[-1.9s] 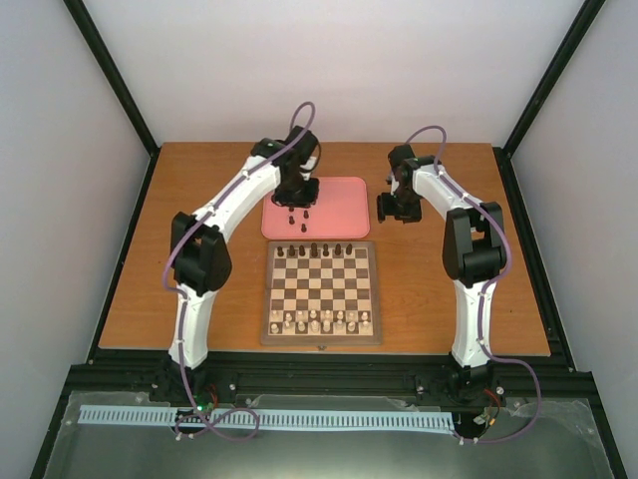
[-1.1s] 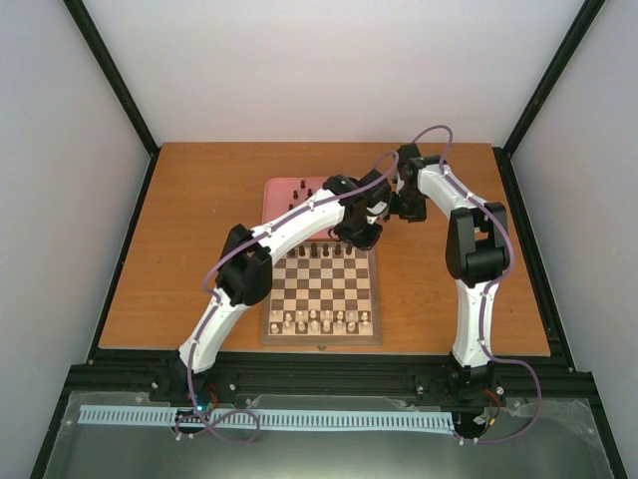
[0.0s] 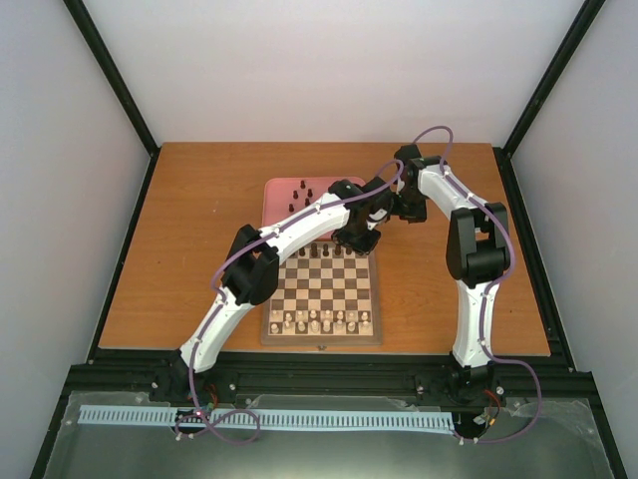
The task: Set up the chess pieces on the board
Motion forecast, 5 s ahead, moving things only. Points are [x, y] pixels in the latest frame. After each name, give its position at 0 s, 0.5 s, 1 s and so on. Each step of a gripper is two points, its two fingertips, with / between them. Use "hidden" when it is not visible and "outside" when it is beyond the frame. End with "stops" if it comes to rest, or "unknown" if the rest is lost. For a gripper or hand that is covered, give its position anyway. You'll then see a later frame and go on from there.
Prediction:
robot's left gripper: [359, 251]/[363, 254] [358, 251]/[364, 254] [358, 248]/[366, 252] [345, 216]/[365, 224] [248, 203]/[284, 203] [207, 236]/[243, 229] [215, 238]/[249, 231] stops
robot's right gripper: [385, 220]/[407, 222] [385, 220]/[407, 222] [386, 220]/[408, 222] [385, 219]/[408, 221] [344, 184]/[366, 184] [299, 211]/[319, 209] [295, 220]/[312, 217] [298, 230]/[309, 228] [303, 229]/[304, 229] [311, 215]/[312, 215] [345, 226]/[346, 226]

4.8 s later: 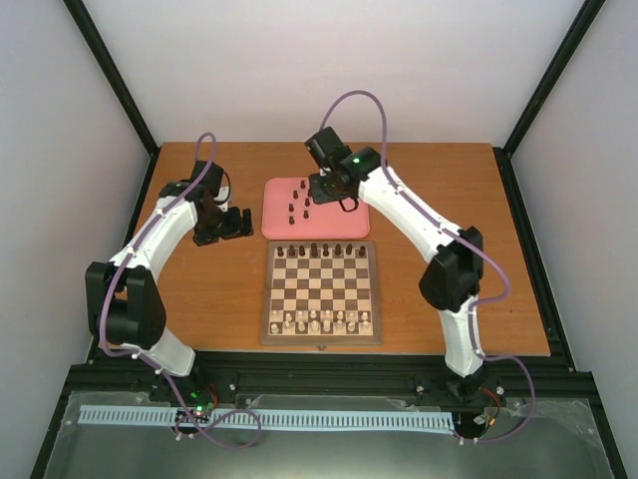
robot's right gripper: [325, 192]/[326, 192] [355, 248]/[357, 248] [359, 262]/[360, 262] [363, 259]/[364, 259] [361, 259]/[363, 259] [361, 261]/[362, 260] [362, 262]/[364, 261] [360, 263]/[366, 262] [353, 241]/[368, 240] [310, 202]/[326, 201] [301, 212]/[314, 211]

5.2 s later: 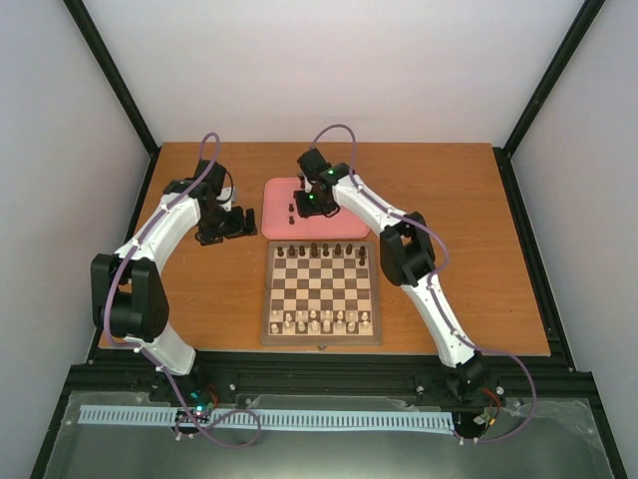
dark chess pawn: [306, 215] hidden hidden hidden hidden hidden hidden hidden hidden hidden [349, 262]
robot's right gripper: [300, 213]/[311, 212] [301, 215]/[311, 214] [305, 215]/[307, 215] [311, 206]/[313, 206] [345, 232]/[347, 232] [349, 262]/[351, 262] [346, 264]/[348, 264] [349, 265]/[351, 265] stops

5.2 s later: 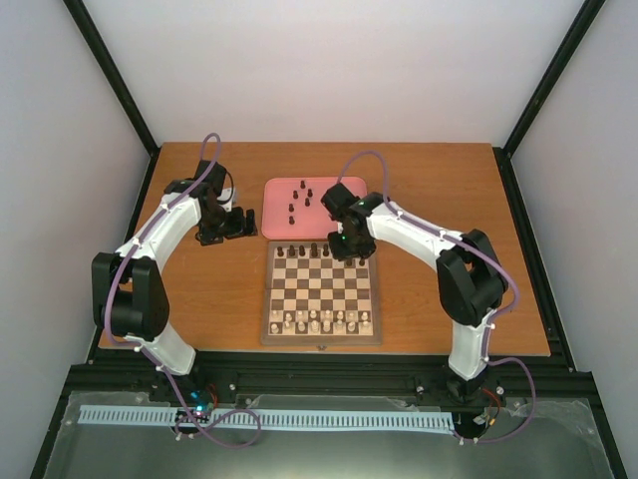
robot's right gripper: [341, 256]/[350, 254] [314, 207]/[334, 204] [308, 207]/[325, 204] [299, 203]/[314, 201] [301, 203]/[310, 201] [300, 203]/[309, 202] [305, 201]/[308, 201] [309, 202]/[310, 202] [329, 205]/[330, 205] [335, 255]/[336, 255] [335, 259]/[336, 259]

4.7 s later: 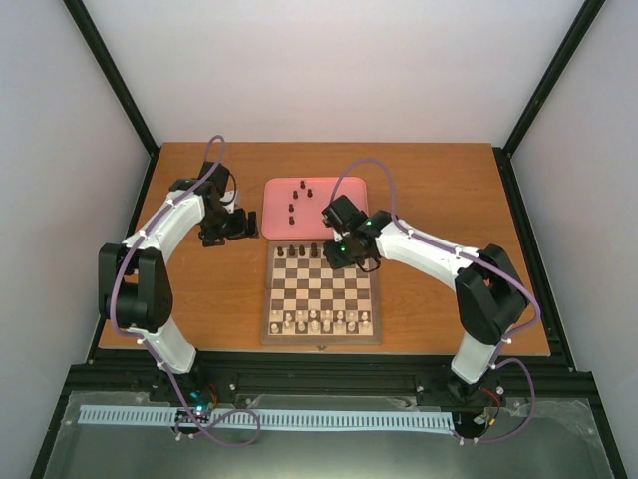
robot's right gripper: [335, 258]/[337, 257] [336, 262]/[337, 261] [336, 261]/[338, 261] [335, 260]/[338, 259] [332, 262]/[338, 260] [327, 252]/[334, 249] [320, 204]/[330, 202] [309, 192]/[321, 190] [304, 191]/[315, 189] stops

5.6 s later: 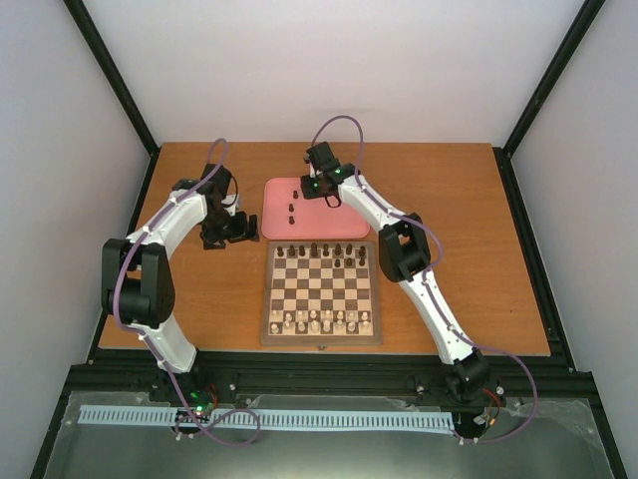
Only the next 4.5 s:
robot's right gripper: [309, 189]/[310, 189] [311, 191]/[313, 190] [312, 163]/[313, 163] [319, 203]/[321, 202] [321, 256]/[323, 255] [318, 261]/[320, 260] [324, 256]/[326, 256] stops

